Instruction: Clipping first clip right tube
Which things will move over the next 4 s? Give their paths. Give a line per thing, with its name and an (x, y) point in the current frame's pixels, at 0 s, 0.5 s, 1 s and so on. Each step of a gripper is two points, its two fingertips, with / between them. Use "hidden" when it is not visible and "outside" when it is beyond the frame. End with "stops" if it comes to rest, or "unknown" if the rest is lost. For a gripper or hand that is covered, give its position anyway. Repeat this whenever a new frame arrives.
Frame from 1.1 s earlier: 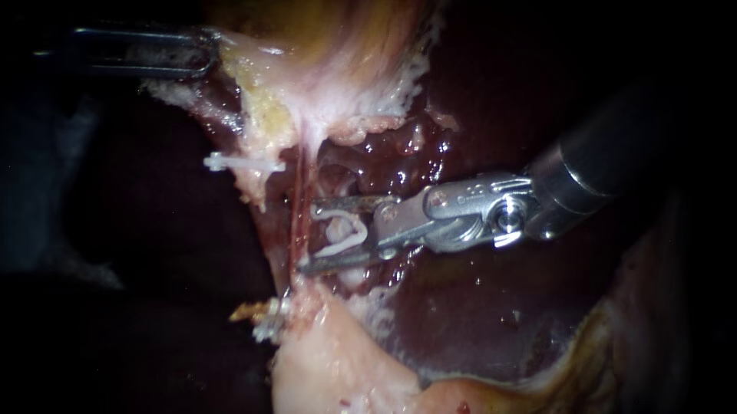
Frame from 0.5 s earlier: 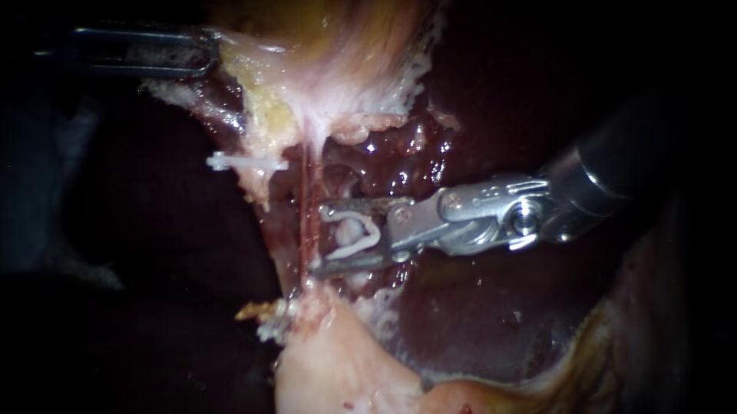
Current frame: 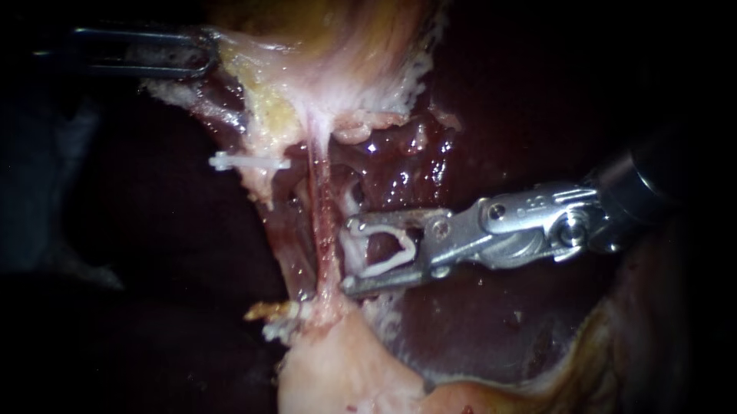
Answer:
white surgical clip: (386, 250) (358, 262) (330, 275) (313, 284) (309, 295) (301, 323) (298, 330) (299, 318) (299, 310)
thin red tube: (325, 220) (319, 219) (314, 218) (311, 218) (310, 224) (306, 236) (306, 239) (309, 235) (311, 232)
right gripper: (347, 223)/(344, 287) (317, 239)/(314, 303) (286, 256)/(284, 318) (267, 266)/(264, 328) (262, 276)/(259, 339) (250, 302)/(252, 369) (246, 313)/(250, 367) (249, 308)/(251, 339) (251, 306)/(252, 323)

